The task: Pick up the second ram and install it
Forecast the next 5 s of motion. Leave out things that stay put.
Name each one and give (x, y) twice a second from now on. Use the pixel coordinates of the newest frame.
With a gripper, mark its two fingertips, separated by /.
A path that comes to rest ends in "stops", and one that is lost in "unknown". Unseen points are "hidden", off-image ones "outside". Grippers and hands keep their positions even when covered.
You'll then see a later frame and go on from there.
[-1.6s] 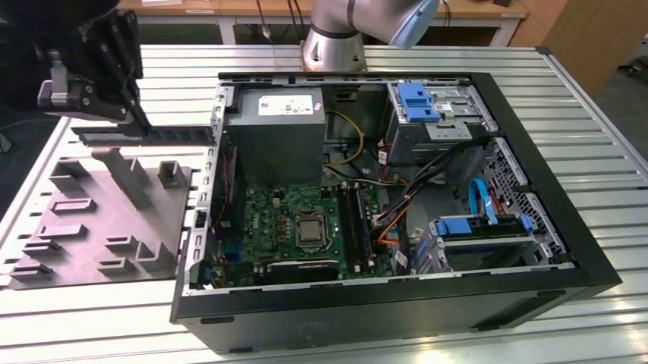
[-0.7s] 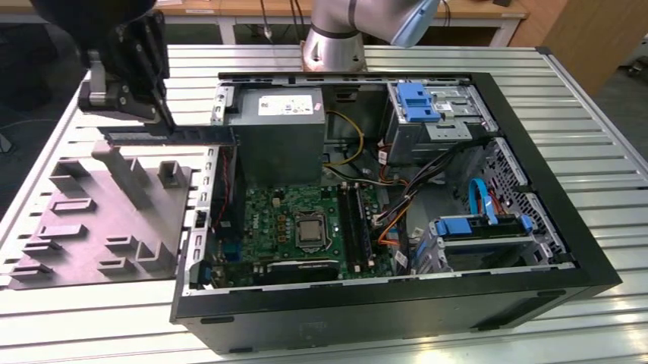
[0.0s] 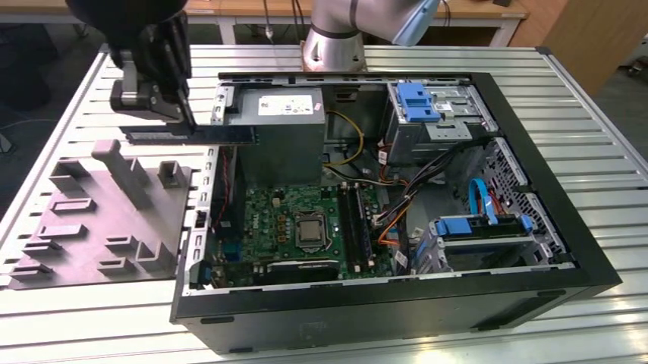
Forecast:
blue RAM stick: (188, 135) (204, 135) (219, 134) (234, 134) (248, 134) (263, 134) (278, 134) (292, 136) (302, 139) (309, 143) (315, 146)
gripper: (189, 145)/(189, 146) (204, 144)/(204, 146) (220, 143)/(220, 145) (230, 142)/(230, 143) (244, 141)/(243, 143) (260, 141)/(260, 142) (275, 142)/(275, 143) (291, 144)/(291, 145) (301, 146)/(301, 147) (308, 149)/(308, 150) (315, 152)/(315, 153)

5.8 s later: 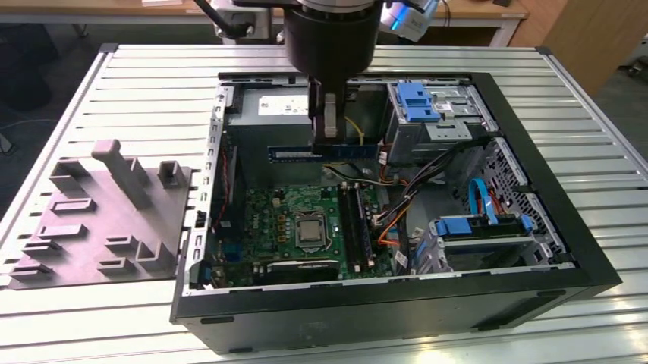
blue RAM stick: (323, 153) (324, 157) (324, 160) (325, 163) (325, 166) (327, 170) stops
gripper: (323, 159)/(323, 160) (323, 163)/(323, 164) (324, 166)/(324, 167) (325, 168)/(325, 169) (326, 171)/(326, 173) (327, 175)/(327, 176) stops

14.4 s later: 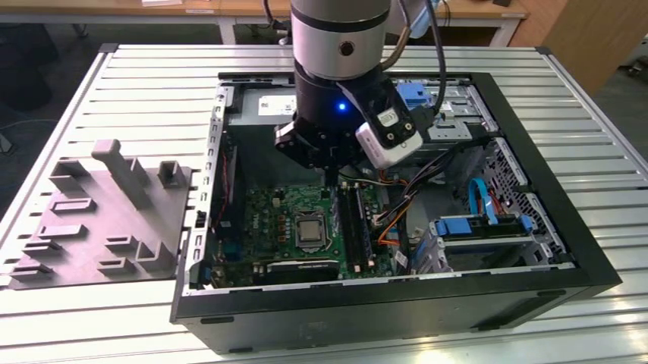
blue RAM stick: (332, 189) (336, 192) (341, 194) (345, 197) (345, 199) (344, 200) (346, 202) (349, 204) stops
gripper: (334, 188)/(332, 188) (337, 191)/(335, 191) (343, 192)/(341, 193) (346, 194)/(345, 195) (346, 198)/(345, 198) (346, 198)/(344, 198) (346, 199)/(344, 199) (350, 201)/(349, 201) (350, 203)/(349, 204) stops

